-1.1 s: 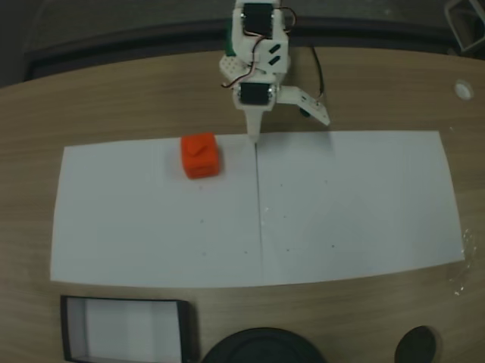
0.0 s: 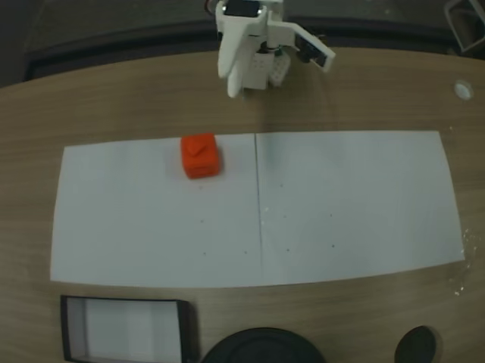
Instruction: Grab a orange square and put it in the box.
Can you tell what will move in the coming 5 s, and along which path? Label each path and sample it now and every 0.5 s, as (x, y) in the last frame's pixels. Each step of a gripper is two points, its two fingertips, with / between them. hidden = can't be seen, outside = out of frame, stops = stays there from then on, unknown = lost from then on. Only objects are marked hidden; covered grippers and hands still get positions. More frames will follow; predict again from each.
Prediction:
orange cube: (200, 156) (200, 156) (200, 156) (200, 156) (206, 159) (210, 186) (158, 256) (128, 304) (135, 330) (158, 342) (158, 342)
gripper: (228, 85)/(234, 103) (189, 123)/(207, 106) (190, 158)/(207, 130) (193, 156)/(209, 129) (199, 165)/(211, 142) (213, 198)/(218, 181) (143, 263)/(155, 251) (126, 327)/(136, 313) (116, 338)/(136, 322) (98, 295)/(113, 287) outside

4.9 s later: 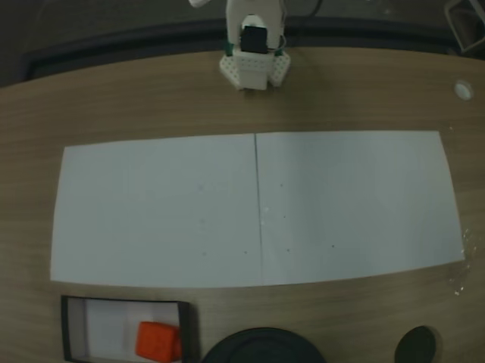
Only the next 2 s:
gripper: outside outside (263, 28)/(263, 28) (260, 137)/(260, 137) (266, 157)/(266, 157)

